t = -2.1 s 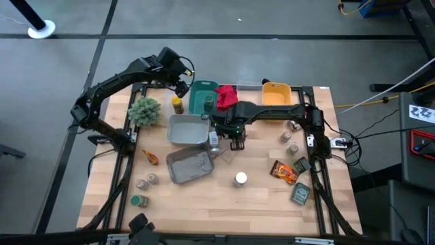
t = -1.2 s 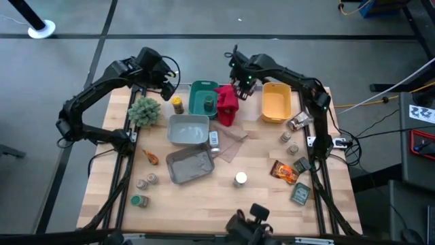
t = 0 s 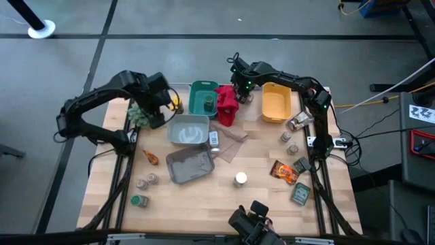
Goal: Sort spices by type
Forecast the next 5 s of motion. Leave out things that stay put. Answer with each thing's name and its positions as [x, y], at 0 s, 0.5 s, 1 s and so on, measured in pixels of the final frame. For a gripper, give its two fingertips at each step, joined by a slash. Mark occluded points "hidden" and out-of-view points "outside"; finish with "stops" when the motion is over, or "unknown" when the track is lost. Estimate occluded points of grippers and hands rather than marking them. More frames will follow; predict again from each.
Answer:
small orange-brown snack packet: [152, 158] [152, 158] [152, 158] [152, 158] [152, 158] [152, 159] hidden [184, 136] [226, 103] [239, 89] hidden
robot's left gripper: [159, 112]/[162, 121] [157, 128]/[157, 138] [150, 144]/[149, 155] [148, 148]/[146, 159] [153, 152]/[151, 162] [154, 157]/[153, 160] [153, 159]/[153, 160] [182, 135]/[182, 136] [225, 101]/[225, 101] [236, 88]/[237, 89] [246, 95]/[247, 95]
robot's right gripper: [243, 92]/[245, 88] [244, 93]/[247, 88] [245, 94]/[247, 89] [245, 94]/[247, 89] [245, 91]/[248, 86] [252, 79]/[255, 73] [264, 85]/[268, 80] [253, 97]/[257, 92] [246, 111]/[248, 105] [245, 114]/[248, 107] [245, 115]/[247, 108]

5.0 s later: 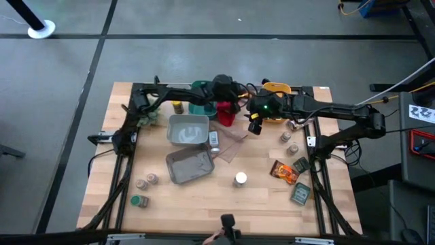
white-capped spice jar: [240, 180] [240, 180] [240, 180] [240, 180] [240, 180] [240, 180] [239, 180] [237, 177] [223, 164] [209, 140] [204, 124]
robot's left gripper: [246, 95]/[247, 95] [244, 90]/[246, 95] [245, 83]/[247, 89] [230, 80]/[233, 87] [213, 91]/[215, 98] [215, 105]/[217, 112] [217, 115]/[217, 123] [209, 126]/[209, 134] [193, 123]/[193, 130] [179, 117]/[180, 125] [179, 115]/[180, 123]
robot's right gripper: [245, 115]/[247, 108] [245, 119]/[246, 112] [247, 133]/[247, 126] [246, 140]/[245, 133] [247, 161]/[242, 148] [247, 181]/[241, 168] [244, 184]/[238, 172] [241, 182]/[236, 174] [229, 176]/[225, 168] [210, 140]/[209, 130] [204, 127]/[204, 118]

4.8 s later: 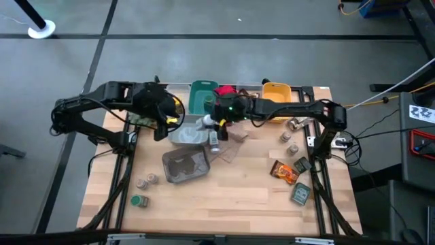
robot's left gripper: [179, 117]/[179, 125] [179, 114]/[180, 122] [179, 114]/[180, 122] [174, 117]/[176, 125] [155, 134]/[159, 140] [150, 161]/[154, 166] [151, 172]/[156, 177] [149, 175]/[154, 180] stops
robot's right gripper: [206, 127]/[206, 118] [205, 130]/[205, 122] [204, 132]/[204, 122] [205, 133]/[205, 121] [208, 127]/[208, 114] [216, 124]/[217, 110] stops

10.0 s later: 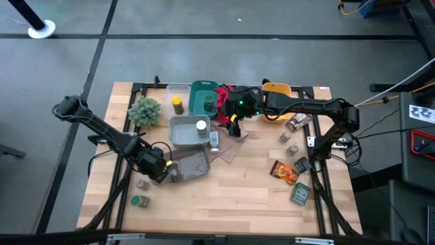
small glass shaker: [156, 182] [156, 182] [154, 183] [168, 177] [181, 157] [186, 157] [187, 159] [188, 160] hidden hidden hidden
robot's left gripper: [153, 175]/[157, 178] [153, 176]/[157, 178] [152, 177]/[155, 180] [164, 172]/[166, 173] [174, 152]/[177, 154] [181, 150]/[183, 154] [183, 152]/[184, 156] stops

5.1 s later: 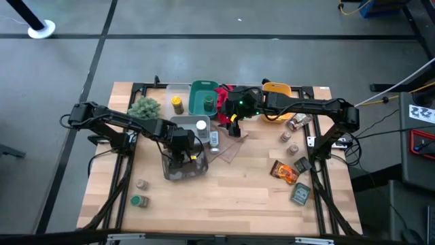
small glass shaker: [142, 184] [142, 184] hidden hidden hidden hidden hidden [152, 184] hidden hidden hidden
robot's left gripper: [185, 150]/[184, 158] [173, 150]/[174, 158] [146, 166]/[147, 174] [139, 178]/[140, 187] [137, 179]/[138, 187] [138, 178]/[139, 186] [139, 177]/[140, 185] [146, 174]/[147, 182] [149, 173]/[150, 181] [153, 170]/[154, 178] [160, 169]/[161, 177]

